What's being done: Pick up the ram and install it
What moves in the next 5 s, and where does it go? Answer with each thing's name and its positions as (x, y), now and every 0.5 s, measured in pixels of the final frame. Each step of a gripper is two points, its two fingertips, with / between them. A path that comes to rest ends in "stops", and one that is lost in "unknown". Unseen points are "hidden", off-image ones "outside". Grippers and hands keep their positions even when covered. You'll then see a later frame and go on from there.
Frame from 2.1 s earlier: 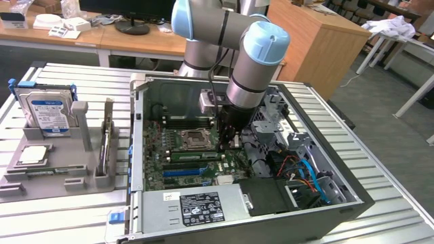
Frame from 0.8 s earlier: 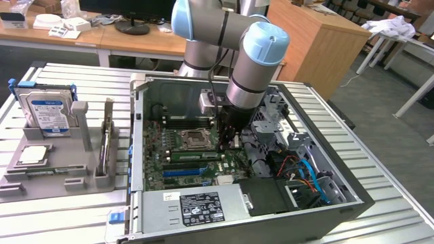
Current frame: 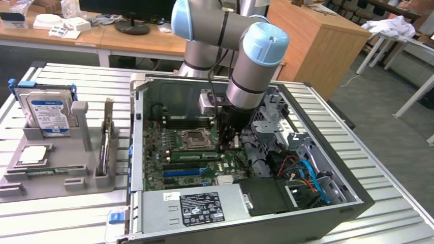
gripper: (219, 152)/(219, 152) (219, 152)/(219, 152) (220, 151)/(220, 151) (220, 149)/(220, 149) (221, 148)/(221, 148) (221, 148)/(221, 148) (221, 148)/(221, 148) (219, 148)/(219, 148) (214, 148)/(214, 148) (208, 148)/(208, 149) (203, 148)/(203, 149)

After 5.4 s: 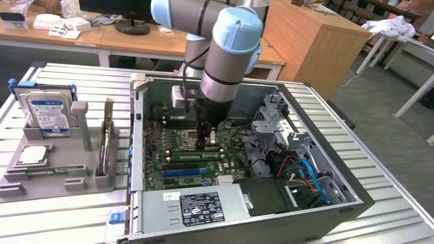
gripper: (199, 149)/(199, 149) (194, 149)/(194, 149) (190, 149)/(190, 149) (187, 149)/(187, 149) stops

